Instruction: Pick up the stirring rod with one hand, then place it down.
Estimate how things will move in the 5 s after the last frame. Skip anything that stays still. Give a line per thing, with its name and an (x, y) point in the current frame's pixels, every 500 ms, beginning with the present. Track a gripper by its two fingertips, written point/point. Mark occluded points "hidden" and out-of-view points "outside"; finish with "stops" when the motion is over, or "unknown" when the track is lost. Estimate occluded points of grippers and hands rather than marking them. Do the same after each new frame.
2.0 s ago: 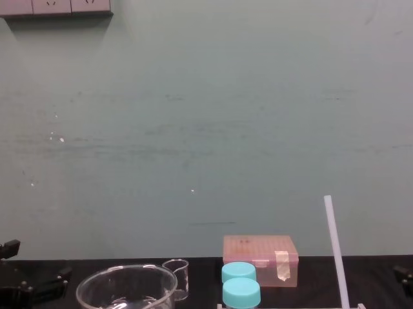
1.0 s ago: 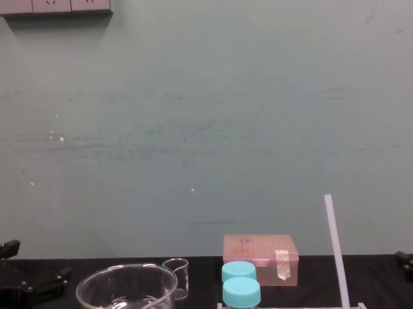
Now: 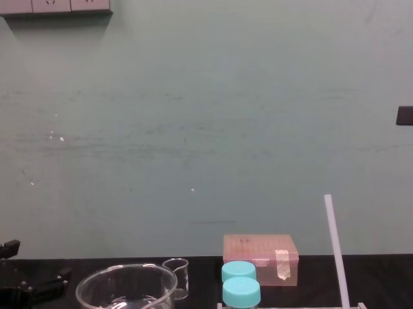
white stirring rod: (343, 288) (343, 288) (343, 288) (343, 288) (343, 288) (343, 288) (343, 288) (343, 288) (343, 288) (344, 287) (344, 268)
right black gripper: (398, 116)/(412, 126) (389, 155)/(405, 174) (364, 191)/(383, 201) (339, 227)/(360, 229) (320, 249)/(343, 246) (312, 245)/(334, 241) (310, 248)/(331, 244) (311, 249)/(331, 244) (315, 249)/(329, 246) (321, 249)/(326, 247) (323, 229)/(325, 228)

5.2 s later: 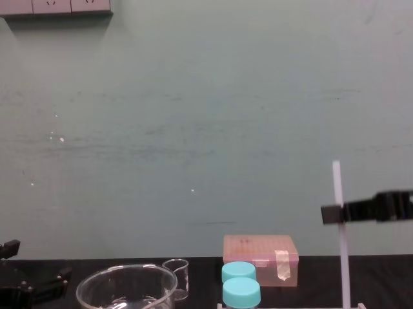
white stirring rod: (344, 256) (342, 169) (334, 142) (329, 145) (325, 152) (321, 157) stops
right black gripper: (323, 216)/(325, 214) (327, 127)/(329, 128) (322, 105)/(324, 106) (317, 111)/(319, 111) (312, 119)/(314, 118) (309, 125)/(311, 124) stops

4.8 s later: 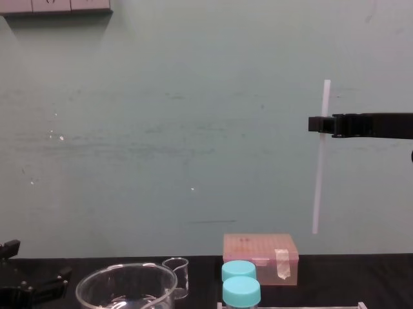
white stirring rod: (321, 157) (321, 157) (321, 157) (321, 157) (322, 146) (327, 93) (352, 98) (366, 129) (376, 162) (383, 194) (372, 217)
right black gripper: (309, 124)/(311, 124) (309, 124)/(311, 124) (309, 124)/(311, 124) (309, 124)/(311, 124) (311, 113)/(313, 113) (318, 57)/(320, 58) (337, 56)/(339, 57) (350, 84)/(351, 84) (359, 115)/(361, 115) (364, 145)/(366, 145) (353, 170)/(355, 169)

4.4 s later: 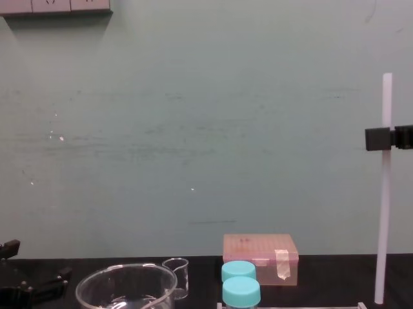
white stirring rod: (385, 189) (375, 212) (364, 235) (354, 258) (352, 272) (350, 285) (350, 292) (348, 292) (343, 297) stops
right black gripper: (367, 140)/(368, 140) (356, 165)/(357, 164) (345, 191)/(346, 189) (334, 216)/(335, 213) (331, 231)/(333, 227) (329, 245)/(331, 241) (330, 252)/(331, 247) (327, 252)/(329, 245) (322, 255)/(329, 241) (322, 259)/(336, 238) (311, 128)/(319, 127)

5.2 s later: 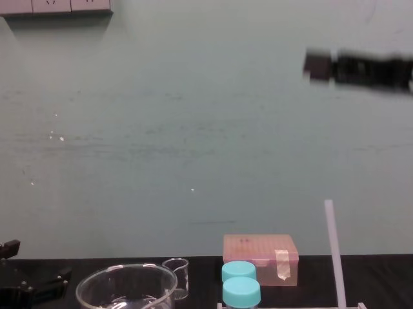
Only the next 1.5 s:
right black gripper: (306, 62)/(310, 72) (309, 105)/(328, 109) (312, 147)/(346, 145) (314, 181)/(361, 174)

